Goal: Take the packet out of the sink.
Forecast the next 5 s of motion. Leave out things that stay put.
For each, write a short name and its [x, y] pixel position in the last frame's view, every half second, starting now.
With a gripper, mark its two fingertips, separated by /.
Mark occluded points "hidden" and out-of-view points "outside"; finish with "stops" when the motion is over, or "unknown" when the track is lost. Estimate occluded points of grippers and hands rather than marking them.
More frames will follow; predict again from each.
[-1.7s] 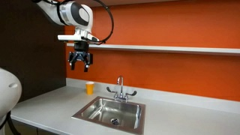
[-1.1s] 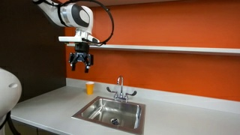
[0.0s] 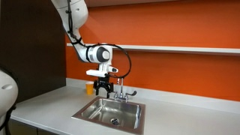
gripper: [108, 98]/[98, 95] [114, 101]/[104, 99] [116, 106]/[106, 104] [118, 111]/[108, 108] [116, 114]/[107, 111] [114, 118]/[105, 115] [114, 118]/[105, 115] [115, 119]/[105, 116] [119, 120]/[108, 118] [122, 122]/[111, 122] [121, 124]/[110, 124]

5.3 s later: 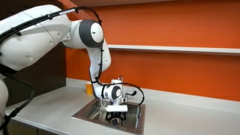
small dark packet: [116, 122] [116, 122] [117, 123] [117, 122] [117, 121] [118, 118] [115, 113] [109, 107] [100, 101] [89, 97] [82, 97]
gripper: [122, 125]/[110, 126] [122, 127]/[111, 128] [120, 128]/[115, 128] [120, 128]/[116, 128] [120, 126]/[115, 127] [120, 121]/[116, 121] [118, 114]/[114, 115] [112, 109]/[107, 109] [103, 102]/[98, 103] [91, 97]/[87, 98] [81, 95]/[77, 96]

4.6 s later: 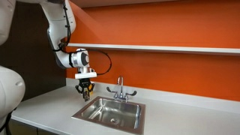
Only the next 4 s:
small dark packet: [87, 96] [80, 97] [74, 98] [70, 100] [70, 102] stops
gripper: [89, 97]/[85, 98] [79, 94]/[75, 95] [72, 96]/[68, 97] [72, 100]/[68, 101] [73, 103]/[68, 103] [76, 100]/[68, 102] [82, 97]/[71, 99] [87, 95]/[76, 97] [91, 98]/[79, 99]

